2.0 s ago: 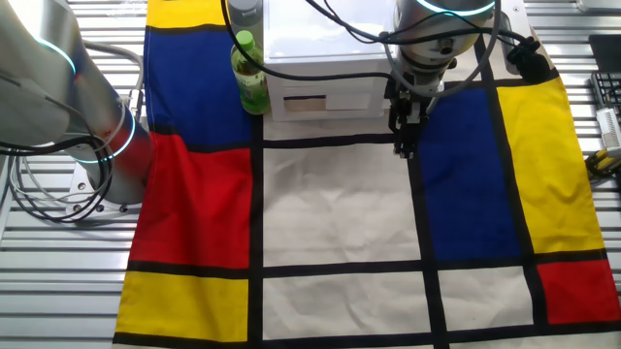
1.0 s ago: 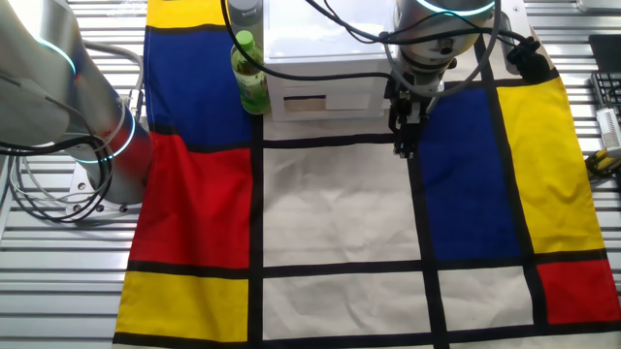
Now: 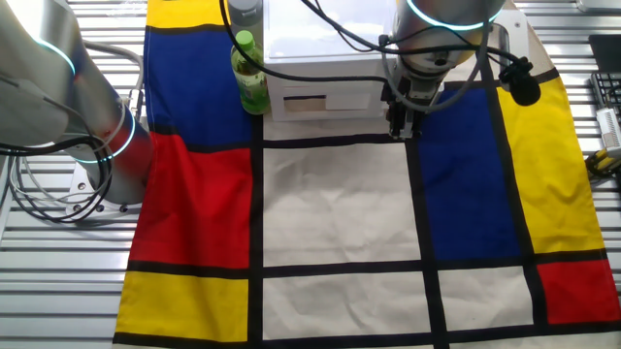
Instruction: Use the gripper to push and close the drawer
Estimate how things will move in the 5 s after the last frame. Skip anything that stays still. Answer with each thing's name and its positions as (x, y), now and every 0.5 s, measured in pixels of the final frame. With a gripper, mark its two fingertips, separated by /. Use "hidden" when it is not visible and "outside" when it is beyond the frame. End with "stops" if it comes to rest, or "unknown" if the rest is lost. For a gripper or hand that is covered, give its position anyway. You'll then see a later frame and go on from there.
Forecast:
gripper: (395, 122)/(395, 131) (395, 127)/(395, 127) (395, 127)/(395, 127) (403, 127)/(403, 127) (435, 111)/(435, 111) (433, 101)/(433, 101) (441, 87)/(441, 87) (446, 74)/(446, 74) (452, 64)/(452, 64) (458, 59)/(458, 59) (451, 64)/(451, 64)

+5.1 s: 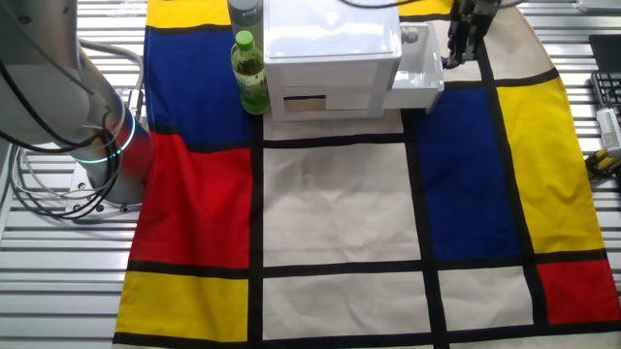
gripper: (451, 62)/(451, 62) (452, 62)/(452, 62) (453, 62)/(453, 62) (451, 61)/(451, 61) (452, 61)/(452, 61) (452, 61)/(452, 61) (453, 61)/(453, 61) (458, 57)/(458, 57) (471, 48)/(471, 48) (476, 45)/(476, 45) (479, 43)/(479, 43)

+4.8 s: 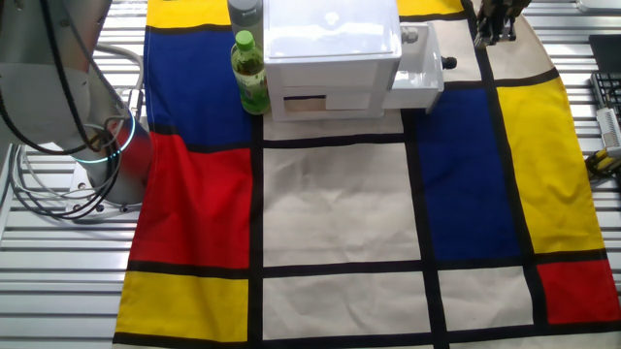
gripper: (477, 44)/(477, 44) (479, 44)/(479, 44) (477, 47)/(477, 47) (477, 49)/(477, 49) (474, 54)/(474, 54) (473, 56)/(473, 56) (469, 61)/(469, 61) (468, 62)/(468, 62) (468, 63)/(468, 63) stops

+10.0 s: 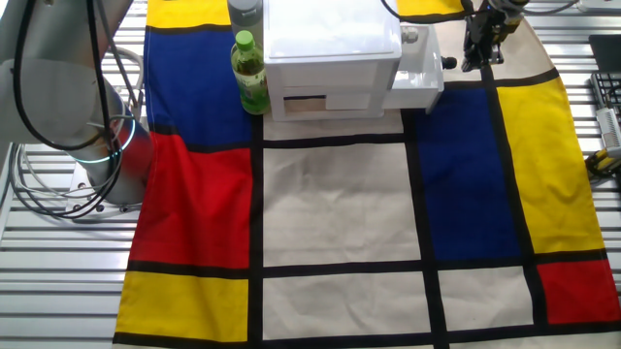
gripper: (464, 68)/(464, 68) (463, 68)/(463, 68) (464, 67)/(464, 67) (463, 66)/(463, 66) (460, 66)/(460, 66) (457, 67)/(457, 67) (456, 68)/(456, 68) (454, 68)/(454, 68) (452, 68)/(452, 68) stops

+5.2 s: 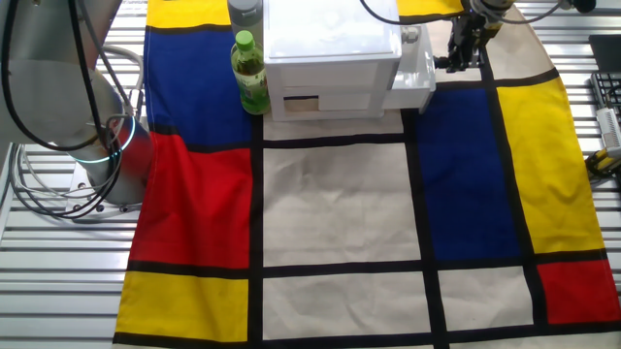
white drawer with black knob: (374, 68) (372, 69) (369, 69) (367, 69) (364, 69) (361, 69) (357, 70) (356, 70) (352, 70) (349, 70) (347, 71)
gripper: (448, 70)/(448, 70) (446, 69)/(446, 69) (443, 70)/(443, 70) (441, 70)/(441, 70) (439, 70)/(439, 70) (436, 70)/(436, 70) (432, 71)/(432, 71) (431, 70)/(431, 70) (427, 70)/(427, 70) (424, 70)/(424, 70) (421, 71)/(421, 71)

